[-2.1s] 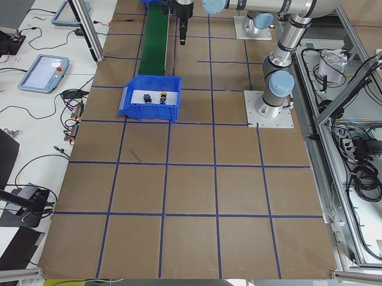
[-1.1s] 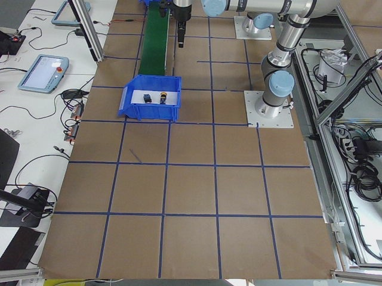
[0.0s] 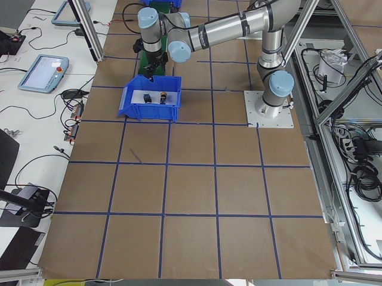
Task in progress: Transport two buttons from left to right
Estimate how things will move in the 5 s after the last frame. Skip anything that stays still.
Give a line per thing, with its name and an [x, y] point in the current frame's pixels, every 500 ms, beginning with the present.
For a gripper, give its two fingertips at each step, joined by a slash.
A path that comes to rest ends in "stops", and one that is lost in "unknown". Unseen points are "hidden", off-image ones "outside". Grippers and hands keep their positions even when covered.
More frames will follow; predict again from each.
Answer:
yellow push button: [163, 98] [163, 98] [163, 98] [163, 98] [161, 93] [157, 86] [154, 70] [152, 57] stops
robot's left gripper: [153, 81]/[163, 71] [148, 91]/[162, 84] [152, 101]/[166, 94] [156, 103]/[169, 97] [159, 102]/[165, 100] [154, 90]/[160, 87] [156, 68]/[160, 64] [152, 60]/[154, 57] [152, 60]/[153, 56] [152, 61]/[153, 56] [152, 57]/[155, 47]

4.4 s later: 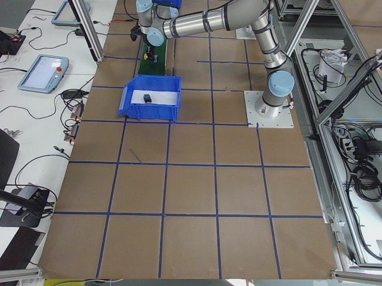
red push button: [147, 98] [147, 98] [147, 98] [147, 98] [147, 98] [148, 96] [148, 91] [148, 86] [152, 68] [152, 61] [149, 63]
robot's left gripper: [152, 61]/[153, 57] [152, 58]/[155, 49] [149, 64]/[156, 54] [141, 81]/[156, 73] [138, 93]/[153, 89] [141, 104]/[155, 99] [146, 105]/[155, 101] [146, 91]/[152, 87] [153, 69]/[157, 64] [154, 65]/[155, 60] [151, 67]/[152, 63]

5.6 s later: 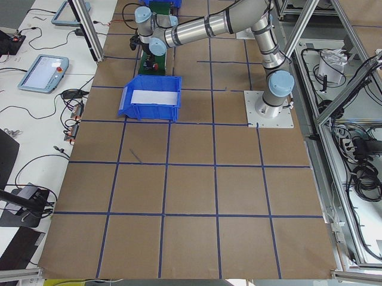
yellow push button: hidden hidden [154, 42] [154, 40] [154, 39] [154, 38] [154, 37] [154, 36] [155, 35] stops
red push button: [151, 66] [151, 64] [151, 63] [151, 62] [151, 61] [152, 60] [152, 58] [152, 57] [152, 55] stops
robot's left gripper: [152, 70]/[153, 62] [155, 58]/[158, 48] [179, 41]/[181, 30] [180, 38]/[181, 27] [183, 37]/[184, 26] [183, 37]/[184, 26] [182, 41]/[182, 29] stops

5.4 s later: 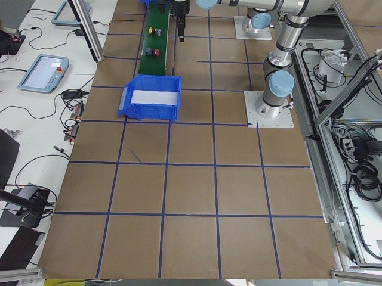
red push button: [152, 52] [152, 51] [153, 49] [153, 48] [153, 47] [153, 45] [153, 44] [154, 43] [154, 42] stops
robot's right gripper: outside [170, 1]/outside [160, 15]/[161, 8] [158, 24]/[160, 17] [157, 26]/[160, 19] [157, 28]/[160, 21] [157, 29]/[159, 24] [157, 27]/[157, 25] [155, 16]/[156, 13] outside outside

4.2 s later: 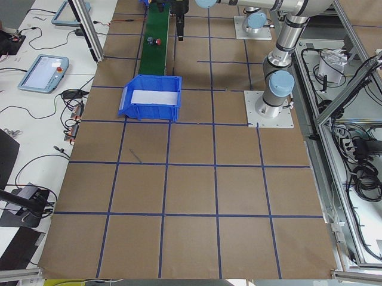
red push button: [154, 41] [154, 40] [154, 39] [154, 38] [154, 36] [155, 35] [155, 34] [155, 33] [155, 31] stops
robot's right gripper: [155, 4]/[156, 1] outside outside outside outside outside outside [156, 6]/outside [152, 19]/[152, 11] [151, 27]/[153, 19] [151, 30]/[154, 23]

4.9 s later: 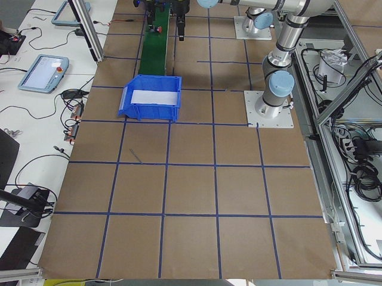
red push button: [155, 29] [153, 24] [150, 18] [149, 16] hidden hidden hidden hidden hidden hidden hidden
robot's right gripper: [152, 30]/[154, 23] [152, 31]/[154, 26] [147, 25]/[148, 21] [146, 9]/[147, 6] outside outside outside outside outside outside outside

